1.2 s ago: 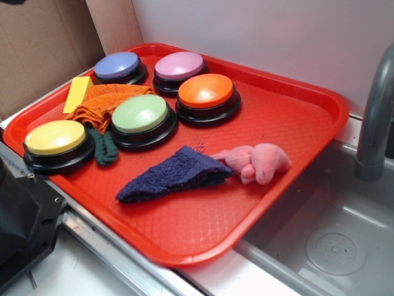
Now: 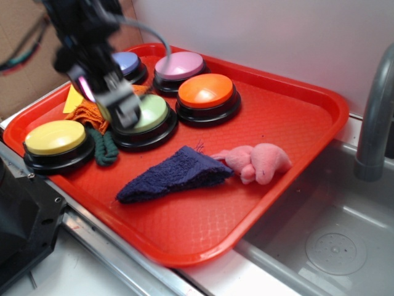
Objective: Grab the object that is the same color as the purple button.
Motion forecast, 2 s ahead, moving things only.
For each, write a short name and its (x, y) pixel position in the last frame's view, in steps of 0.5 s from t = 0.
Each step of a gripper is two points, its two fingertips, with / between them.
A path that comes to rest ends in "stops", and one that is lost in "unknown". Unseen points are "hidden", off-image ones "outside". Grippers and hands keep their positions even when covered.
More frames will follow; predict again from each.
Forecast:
dark purple cloth: (175, 175) (175, 175) (185, 172) (163, 146) (142, 120)
pink plush toy: (254, 162) (254, 162) (262, 156) stops
robot's right gripper: (100, 100)/(126, 118) (143, 164)/(171, 187) (167, 181)/(193, 200) (165, 187)/(183, 200) (134, 129)/(151, 134)

